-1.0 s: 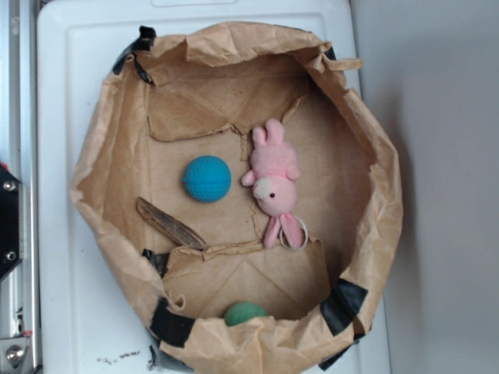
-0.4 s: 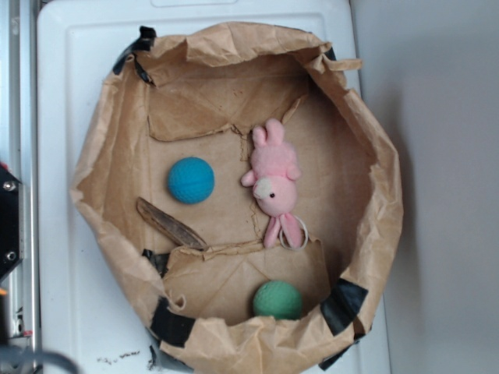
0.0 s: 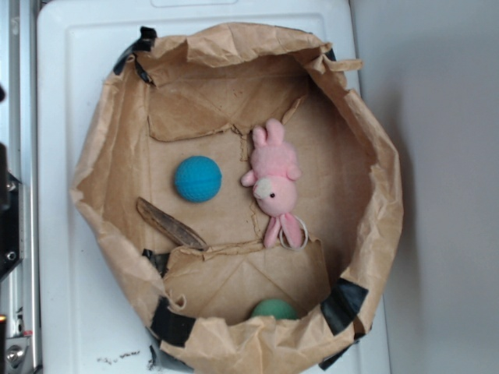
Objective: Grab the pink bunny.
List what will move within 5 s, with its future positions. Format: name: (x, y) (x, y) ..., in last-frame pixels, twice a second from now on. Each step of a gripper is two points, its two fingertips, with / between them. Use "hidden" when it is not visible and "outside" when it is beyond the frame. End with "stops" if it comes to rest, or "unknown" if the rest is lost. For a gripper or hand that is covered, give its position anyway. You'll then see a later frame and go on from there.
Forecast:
black robot gripper: outside outside outside outside (204, 228)/(148, 156) (274, 230)/(219, 156) (351, 222)/(306, 148) (263, 201)/(218, 126) (259, 187)/(214, 113) (280, 203)/(239, 134) (289, 206)/(251, 139)

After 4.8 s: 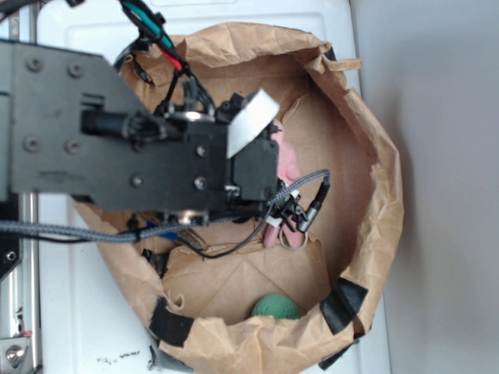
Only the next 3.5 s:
pink plush bunny: (274, 179) (274, 179) (274, 179) (274, 179) (279, 177) (291, 172) (303, 168) (313, 164)
black robot gripper: (282, 206)/(243, 139) (294, 207)/(256, 140) (281, 211)/(241, 144) (269, 216)/(227, 149) (270, 215)/(229, 152) (292, 208)/(254, 152) (314, 201)/(280, 152) (331, 195)/(300, 152)

